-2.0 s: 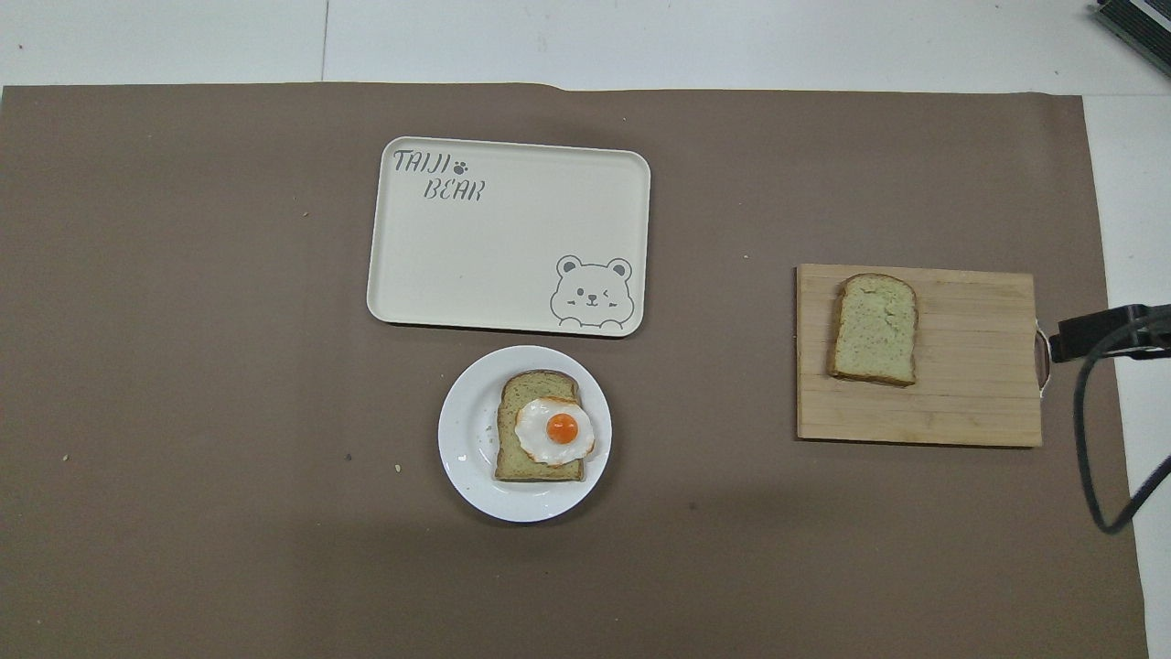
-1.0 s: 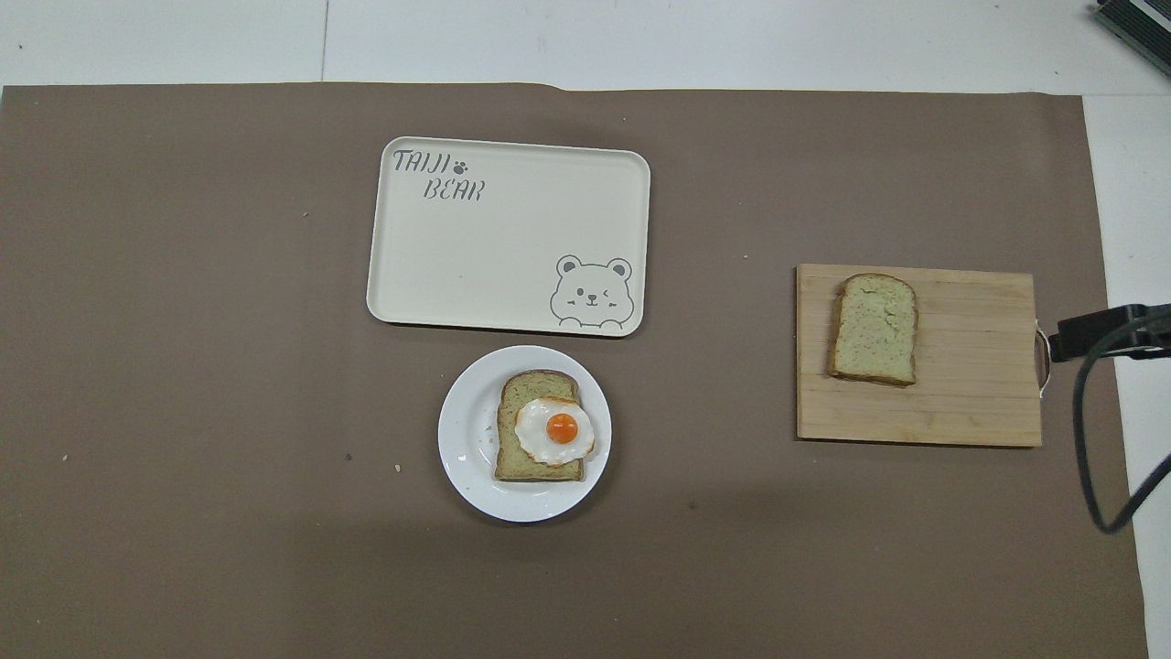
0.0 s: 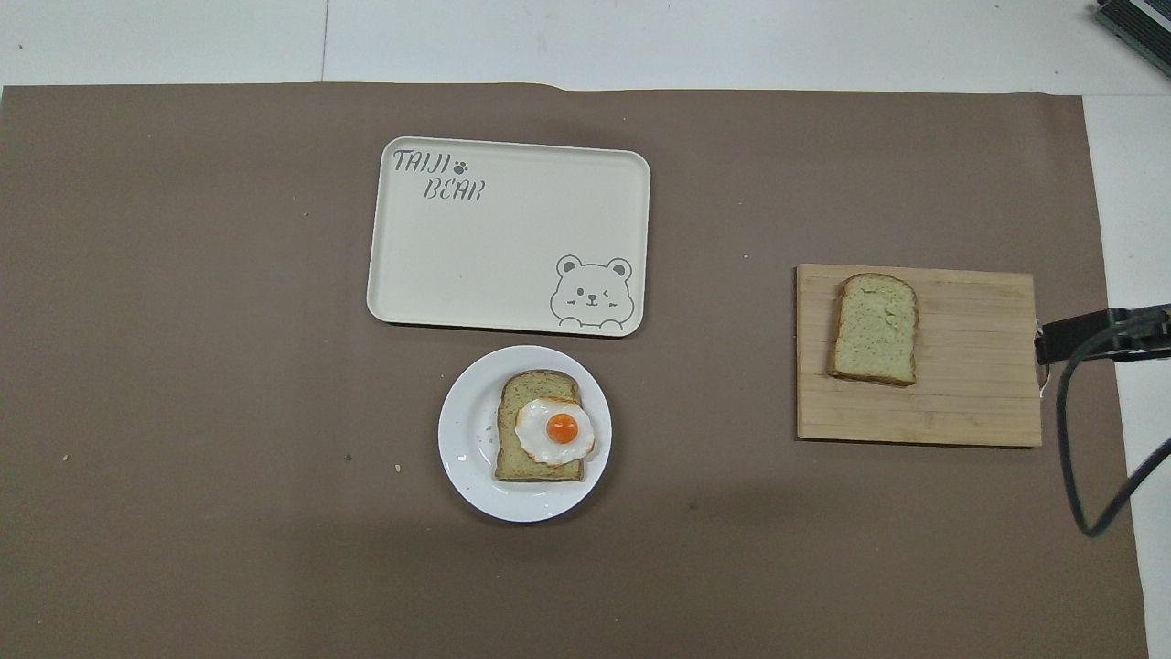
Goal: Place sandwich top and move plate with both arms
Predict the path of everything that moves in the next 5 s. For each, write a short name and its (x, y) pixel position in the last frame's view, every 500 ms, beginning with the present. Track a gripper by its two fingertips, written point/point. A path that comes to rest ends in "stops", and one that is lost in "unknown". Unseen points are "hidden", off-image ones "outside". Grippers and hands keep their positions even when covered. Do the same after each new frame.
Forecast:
right gripper: (1037, 346)/(1037, 355) (1039, 350)/(1039, 359) (1042, 351)/(1042, 360) (1036, 350)/(1036, 359) (1015, 329)/(1015, 339) (962, 302)/(964, 311) (933, 283)/(936, 294) (903, 261)/(908, 273) (904, 260)/(909, 273) (896, 265)/(902, 278) (885, 270)/(892, 283)

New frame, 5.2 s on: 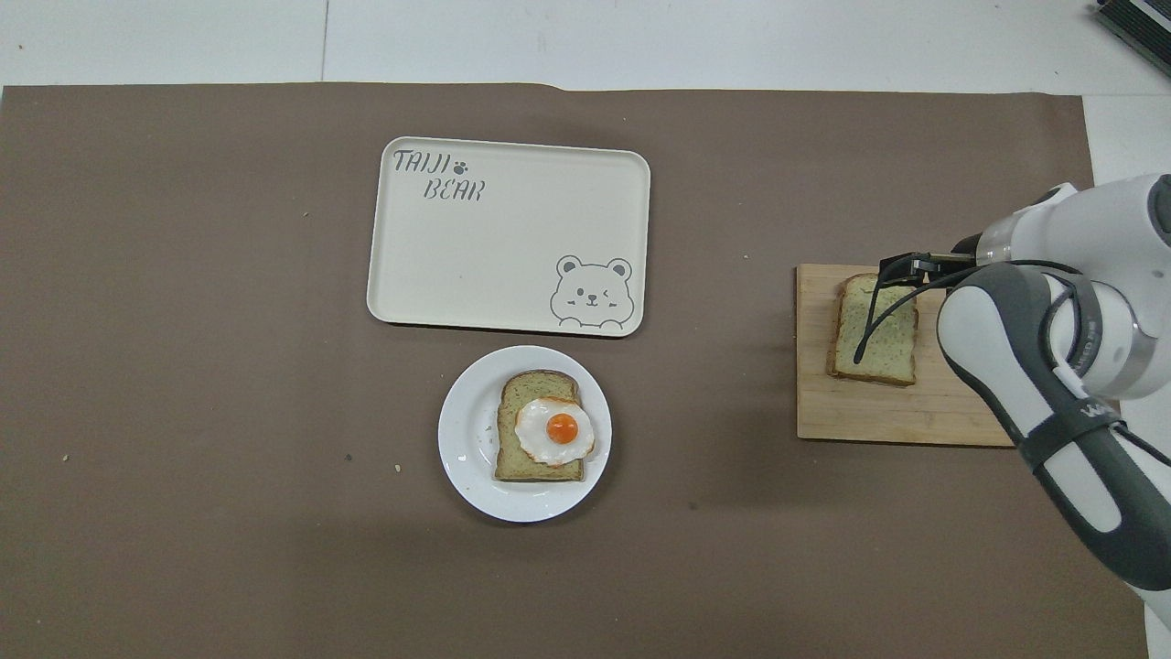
plain bread slice: (875, 329) (875, 329) (875, 329) (875, 329) (871, 327) (863, 316) (855, 310) (804, 324) (686, 356) (601, 382) (553, 405)
right gripper: (880, 273)/(887, 286) (872, 286)/(881, 298) (866, 299)/(877, 309) (873, 306)/(882, 313) (883, 306)/(887, 313) (887, 295)/(889, 302) (883, 286)/(884, 293) (830, 296)/(832, 304) (703, 321)/(705, 329) (613, 346)/(615, 353) (558, 369)/(560, 376)

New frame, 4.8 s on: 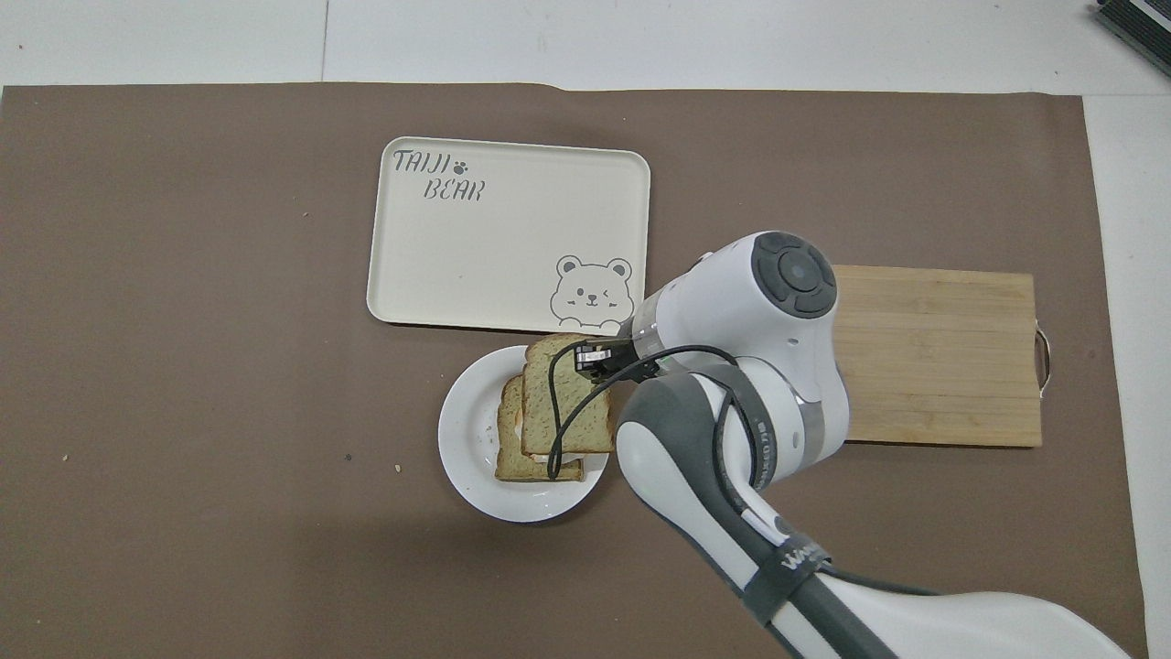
plain bread slice: (567, 395) (534, 417) (521, 417) stops
left gripper: outside outside outside outside outside outside outside outside outside (51, 350)/(48, 355) (141, 348)/(138, 353)
right gripper: (576, 359)/(578, 366) (536, 381)/(538, 388) (523, 385)/(526, 393) (558, 347)/(563, 357) (647, 316)/(652, 327) (701, 296)/(706, 307) (753, 284)/(759, 295) (869, 270)/(873, 282) (1020, 295)/(1020, 306) (1047, 309)/(1047, 320) (1047, 309)/(1047, 320)

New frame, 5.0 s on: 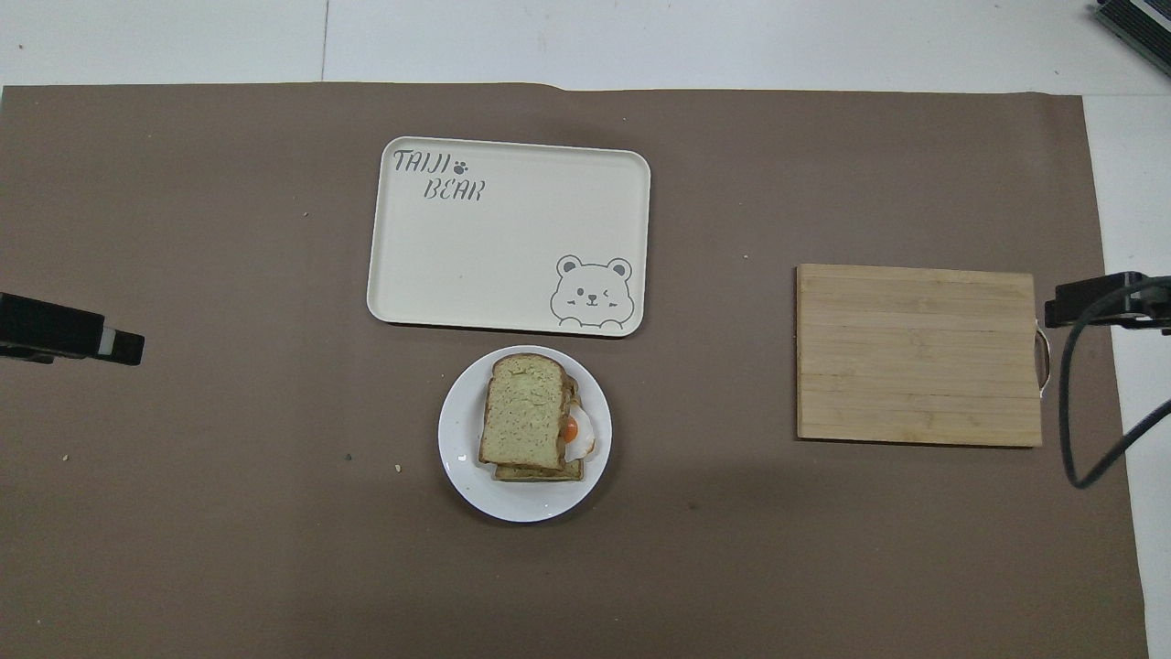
left gripper: (141, 348)/(137, 353) (186, 352)/(182, 357) (257, 375)/(254, 381) (335, 391)/(332, 397) (381, 395)/(377, 401) (454, 408)/(445, 414) (469, 416)/(460, 422) (472, 421)/(462, 426) (473, 427)/(464, 431) (470, 430)/(465, 434) (454, 410)/(451, 413)
right gripper: (1047, 309)/(1047, 320) (1047, 310)/(1047, 321) (1041, 328)/(1041, 339) stops

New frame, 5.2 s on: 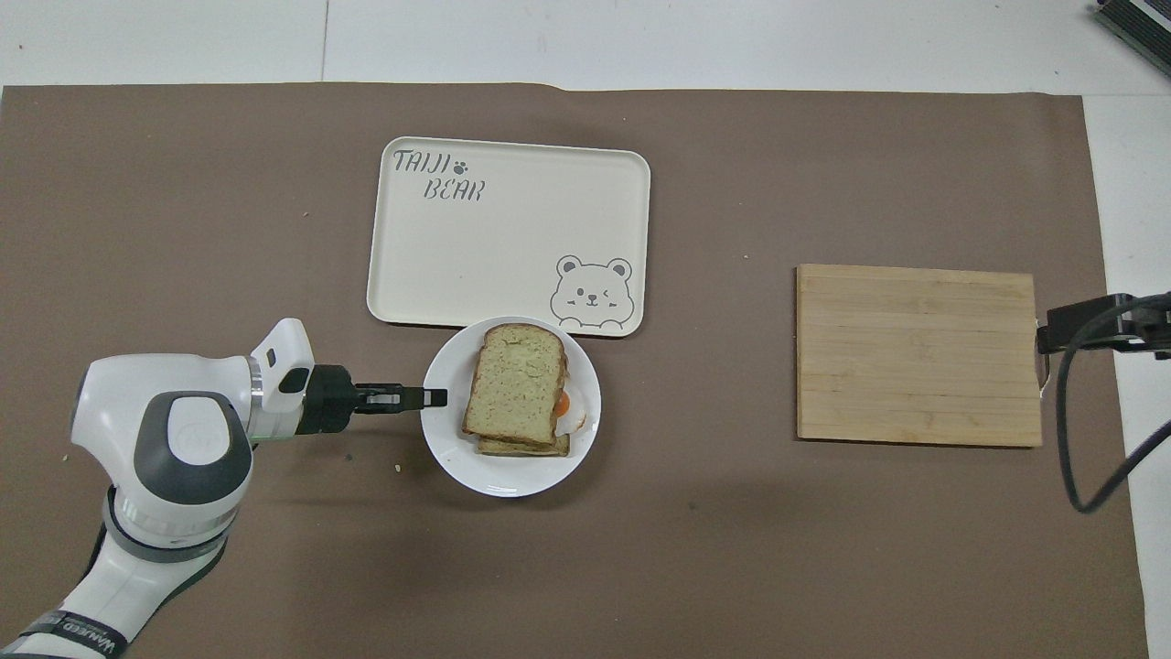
plain bread slice: (514, 384) (460, 244) (466, 200) (499, 202) (519, 206) stops
round white plate: (510, 406) (458, 269) (464, 225) (499, 226) (519, 230) stops
egg-topped bread slice: (523, 399) (474, 262) (479, 219) (512, 220) (532, 224) stops
fried egg: (549, 405) (498, 263) (501, 219) (533, 219) (552, 222) stops
left gripper: (445, 395)/(441, 399) (390, 267)/(386, 271) (400, 225)/(397, 228) (438, 225)/(434, 228) (459, 226)/(454, 232) (442, 221)/(436, 227) (354, 222)/(350, 227) (218, 232)/(213, 238) (30, 306)/(27, 312) outside outside

